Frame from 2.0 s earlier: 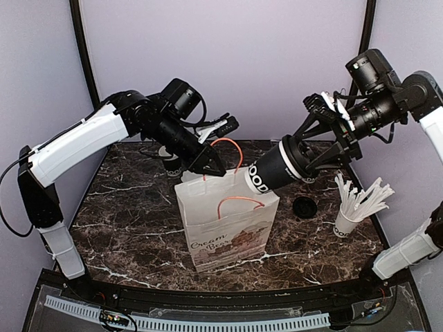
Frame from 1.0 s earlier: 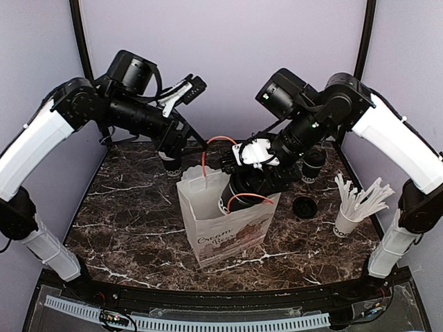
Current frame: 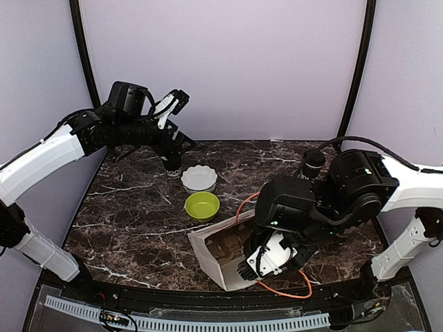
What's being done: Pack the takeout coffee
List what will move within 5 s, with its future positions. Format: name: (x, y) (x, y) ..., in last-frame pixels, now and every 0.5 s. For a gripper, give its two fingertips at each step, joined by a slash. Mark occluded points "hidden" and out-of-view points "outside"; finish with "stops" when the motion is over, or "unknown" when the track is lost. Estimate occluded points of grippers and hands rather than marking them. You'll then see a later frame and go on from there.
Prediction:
white paper bag with orange handles: (246, 249) (246, 249) (246, 250) (246, 250) (246, 248) (246, 245) (246, 243) (244, 236) (239, 225) (235, 220) (233, 219)
black lidded coffee cup: (262, 242) (260, 240) (260, 237) (260, 236) (257, 234) (256, 232) (256, 231) hidden hidden hidden hidden
brown cardboard cup carrier: (237, 240) (237, 240) (239, 242) (239, 242) (237, 240) (236, 239) (235, 238) (234, 236) (233, 234) (230, 233) (229, 232)
robot's left gripper: (177, 129)/(194, 145) (182, 132)/(198, 148) (186, 146)/(200, 162) (187, 147)/(200, 163) (188, 148)/(201, 165) (191, 154)/(203, 170) (192, 157)/(204, 173) (193, 159)/(204, 175) (192, 162)/(204, 178) stops
robot's right gripper: (279, 257)/(259, 232) (274, 253)/(257, 229) (274, 250)/(258, 226) (274, 248)/(261, 225) (271, 247)/(260, 222) (269, 243)/(259, 217) (265, 242)/(255, 217) (260, 240)/(251, 216) (254, 235)/(246, 211) (251, 232)/(243, 211) (250, 234)/(242, 213)

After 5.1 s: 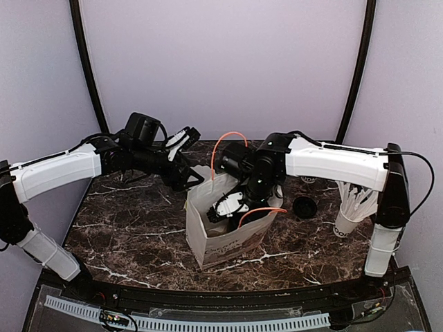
black lidded coffee cup: (312, 166) (312, 166) (312, 166) (312, 166) (312, 166) (312, 166) (312, 166) (312, 176) (311, 190) (311, 204) (276, 250)
robot's left gripper: (191, 164)/(202, 181) (184, 158)/(196, 176) (172, 141)/(183, 160) (173, 134)/(186, 152) (174, 131)/(187, 148) (174, 132)/(188, 148) (175, 134)/(189, 151) (177, 137)/(190, 154) (178, 136)/(193, 152) (175, 108)/(191, 121) (167, 112)/(184, 124)
robot's right gripper: (250, 234)/(242, 213) (247, 236)/(238, 207) (241, 220)/(233, 187) (253, 177)/(246, 137) (299, 133)/(311, 116) (307, 151)/(321, 140) (308, 161)/(322, 152) (310, 160)/(321, 153) (309, 153)/(318, 142) (320, 204)/(321, 183) (299, 254)/(284, 231)

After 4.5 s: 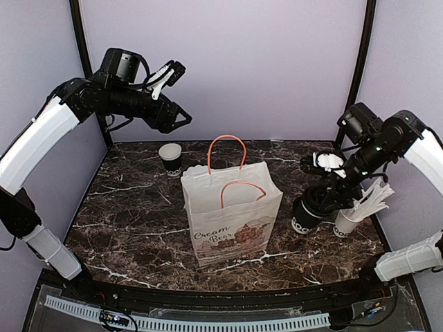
black lidded coffee cup: (310, 210) (273, 254) (246, 271) (227, 270) (227, 270) (230, 272) stops
robot's left gripper: (174, 108)/(191, 121) (166, 112)/(183, 124) (151, 123)/(168, 136) (151, 139)/(164, 153) (186, 215)/(188, 245) (222, 250)/(218, 283) (234, 245)/(231, 279) (236, 257)/(229, 293) (235, 250)/(231, 285) (231, 253)/(228, 285) (232, 256)/(229, 286)
robot's right gripper: (322, 209)/(321, 188) (296, 257)/(280, 234) (239, 273)/(223, 251) (240, 281)/(220, 252) (264, 244)/(239, 210) (300, 219)/(276, 181) (298, 215)/(275, 177) (291, 198)/(274, 160) (289, 197)/(275, 161) (287, 199)/(273, 164) (287, 201)/(273, 166)

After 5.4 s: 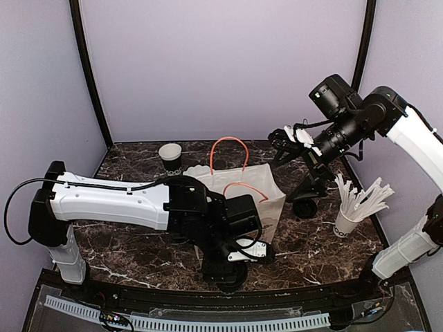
white paper bag with orange handles: (233, 214) (233, 214) (233, 214) (239, 213) (247, 216) (247, 228) (245, 239) (246, 266) (247, 271) stops
black lidded coffee cup: hidden hidden hidden (253, 224) (259, 227) (262, 240) (262, 247) (264, 262) (266, 267) (264, 264) (262, 264)
black lidded coffee cup: (230, 273) (232, 258) (223, 211) (207, 167) (209, 180) (223, 214) (229, 240) (232, 266) hidden hidden (218, 261)
robot's left gripper: (233, 258)/(230, 285) (246, 252)/(243, 283) (189, 169)/(182, 213) (155, 116)/(165, 152) (204, 154)/(215, 190) (210, 191)/(217, 229) (223, 212)/(229, 247) (238, 247)/(241, 283) (225, 254)/(228, 290) (219, 249)/(221, 283) (216, 255)/(216, 286)
robot's right gripper: (287, 200)/(274, 165) (288, 144)/(282, 110) (249, 158)/(242, 139) (240, 149)/(240, 148) (262, 173)/(261, 172) (258, 169)/(258, 169) (261, 195)/(254, 188) (277, 158)/(267, 147) (264, 210)/(258, 197) (247, 208)/(246, 196) (242, 215)/(245, 205)

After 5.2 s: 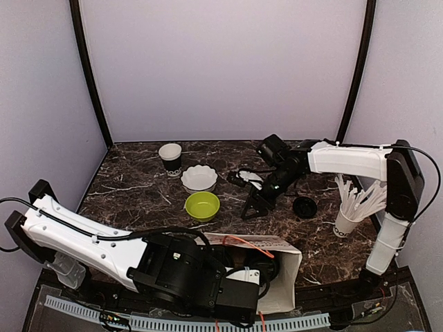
white paper bag with orange handles: (244, 272) (239, 271) (239, 268) (238, 270) (235, 261) (234, 238) (233, 224) (233, 222) (233, 219) (231, 216) (229, 213)
black lidded coffee cup: (262, 265) (260, 265) (260, 264) (257, 264) (255, 257) (254, 242) (253, 235) (253, 233) (253, 232) hidden hidden
robot's left gripper: (215, 251)/(216, 281) (216, 246)/(216, 276) (218, 244)/(217, 273) (218, 245)/(216, 273) (216, 240)/(215, 268) (215, 225)/(217, 252) (214, 219)/(219, 242) (217, 219)/(222, 241) (218, 218)/(224, 240) (225, 202)/(234, 232) (231, 175)/(242, 207)
robot's right gripper: (243, 218)/(246, 208) (243, 220)/(246, 210) (242, 220)/(245, 211) (241, 221)/(245, 211) (244, 224)/(247, 215) (261, 206)/(265, 198) (269, 202)/(272, 194) (271, 201)/(274, 193) (271, 201)/(275, 193) (272, 197)/(276, 189) (290, 166)/(293, 159)

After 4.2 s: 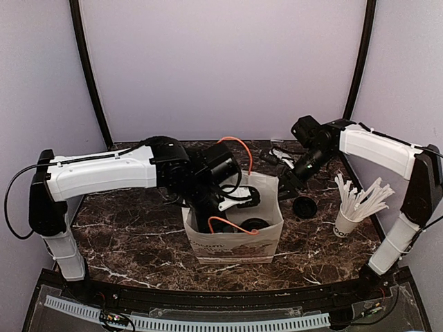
white paper bag with orange handles: (233, 218) (230, 214) (227, 211) stops
white paper-wrapped straw: (361, 205) (361, 205) (361, 205) (361, 205) (361, 205) (361, 205) (362, 204) (362, 204) (350, 162) (333, 107) (289, 146)
robot's left gripper: (222, 215)/(229, 243) (228, 191)/(238, 223) (232, 148)/(245, 182) (224, 102)/(247, 135) (211, 133)/(232, 166) (197, 129)/(218, 161) (194, 130)/(215, 162) (193, 129)/(215, 161) (192, 130)/(214, 162) (165, 115)/(193, 142) (128, 99)/(163, 117)
robot's right gripper: (272, 200)/(275, 192) (278, 183)/(282, 175) (309, 155)/(313, 149) (360, 150)/(368, 144) (373, 186)/(381, 178) (374, 187)/(381, 181) (375, 189)/(384, 184) (376, 189)/(377, 188) (388, 144)/(389, 143) (384, 85)/(384, 85) (337, 120)/(337, 120)

